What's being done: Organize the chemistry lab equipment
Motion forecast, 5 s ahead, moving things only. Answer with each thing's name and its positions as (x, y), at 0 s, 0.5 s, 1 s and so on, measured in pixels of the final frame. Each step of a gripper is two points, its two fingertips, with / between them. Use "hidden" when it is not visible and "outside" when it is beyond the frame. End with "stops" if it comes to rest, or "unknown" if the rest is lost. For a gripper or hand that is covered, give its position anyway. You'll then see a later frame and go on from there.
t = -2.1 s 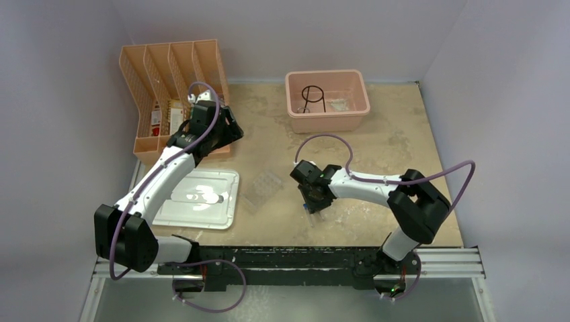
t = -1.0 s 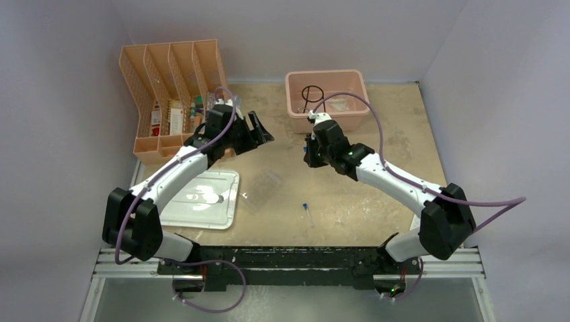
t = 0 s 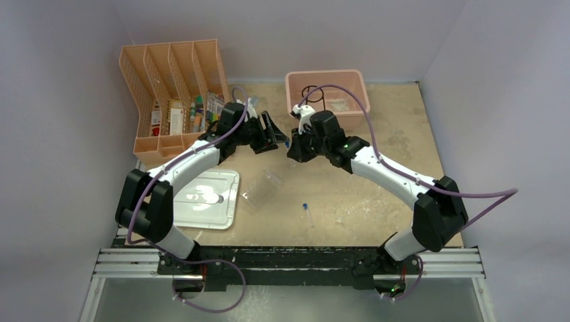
clear test tube rack: (262, 190) (262, 190) (262, 190) (262, 190) (262, 190) (262, 190) (263, 188) (266, 182) (268, 179) hidden hidden
robot's left gripper: (279, 147)/(289, 140) (287, 145)/(292, 142) (283, 149)/(285, 148) (255, 152)/(258, 151) (259, 153)/(263, 153) (260, 157)/(264, 157) (262, 157)/(265, 157) (272, 150)/(275, 150) (272, 146)/(275, 146) stops
robot's right gripper: (288, 154)/(289, 154) (285, 153)/(286, 152) (282, 155)/(285, 153) (284, 159)/(294, 155) (290, 159)/(301, 157) (293, 161)/(304, 159) (294, 161)/(305, 159) (308, 162)/(319, 161) (314, 162)/(325, 163) (313, 167)/(324, 166) (312, 167)/(324, 166)

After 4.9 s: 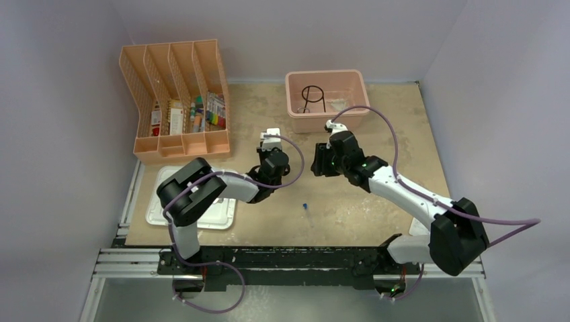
blue-capped test tube: (308, 214) (308, 214) (308, 214) (308, 214) (308, 214) (308, 214) (308, 214) (307, 202) (306, 181) (302, 168) (297, 158)
robot's left gripper: (270, 146)/(273, 146) (273, 144)/(276, 144) (275, 142)/(278, 142) (269, 146)/(279, 146) (264, 131)/(283, 129) (246, 139)/(266, 132) (240, 162)/(260, 156) (244, 166)/(263, 162) (263, 169)/(280, 166) (288, 166)/(300, 164) (299, 168)/(302, 168)
robot's right gripper: (312, 167)/(323, 166) (313, 167)/(324, 166) (313, 167)/(323, 167) (311, 167)/(322, 166) (312, 167)/(323, 167) (304, 178)/(319, 175) (299, 207)/(311, 204) (303, 206)/(306, 206) (301, 175)/(304, 175) (302, 151)/(304, 151) (297, 147)/(299, 147)

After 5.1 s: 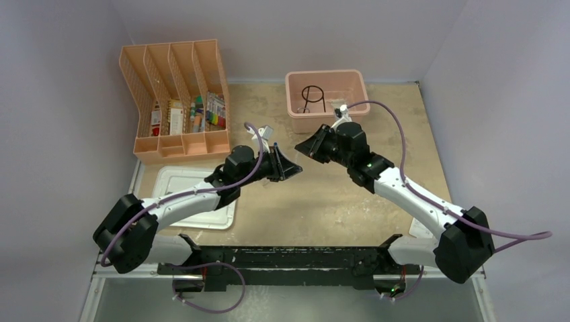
blue-capped test tube: (297, 157) (293, 159) (292, 155) (292, 154) (291, 155) (296, 148) (296, 141) (286, 148) (283, 151) hidden hidden
robot's left gripper: (299, 168)/(301, 168) (297, 168)/(299, 169) (292, 165)/(294, 165) (291, 166)/(293, 167) (291, 168)/(293, 169) (278, 164)/(294, 169) (240, 157)/(256, 152) (230, 151)/(244, 144) stops
robot's right gripper: (297, 147)/(299, 148) (293, 150)/(301, 153) (294, 144)/(303, 146) (292, 144)/(297, 145) (290, 146)/(294, 148) (295, 142)/(297, 142) (301, 128)/(303, 127) (281, 137)/(282, 136) (278, 139)/(279, 138) (276, 142)/(277, 140) (276, 144)/(278, 143)

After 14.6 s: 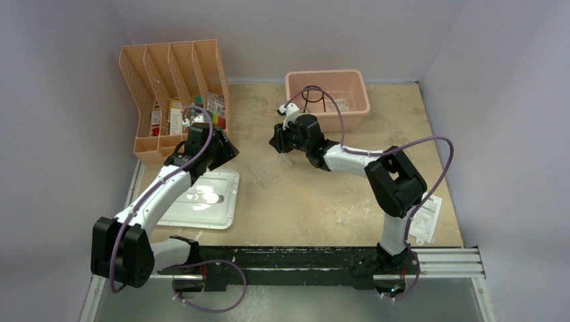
robot's left gripper: (225, 159)/(237, 151) (225, 159)/(237, 151) (225, 159)/(237, 151) (217, 163)/(228, 157) (225, 181)/(237, 176) (230, 187)/(239, 184) (235, 186)/(240, 185) (231, 184)/(235, 183) (233, 182)/(237, 181) (235, 181)/(238, 181) (235, 177)/(239, 177)
robot's right gripper: (270, 142)/(274, 139) (269, 143)/(273, 140) (268, 144)/(274, 140) (272, 132)/(281, 128) (283, 147)/(293, 145) (284, 153)/(295, 151) stops

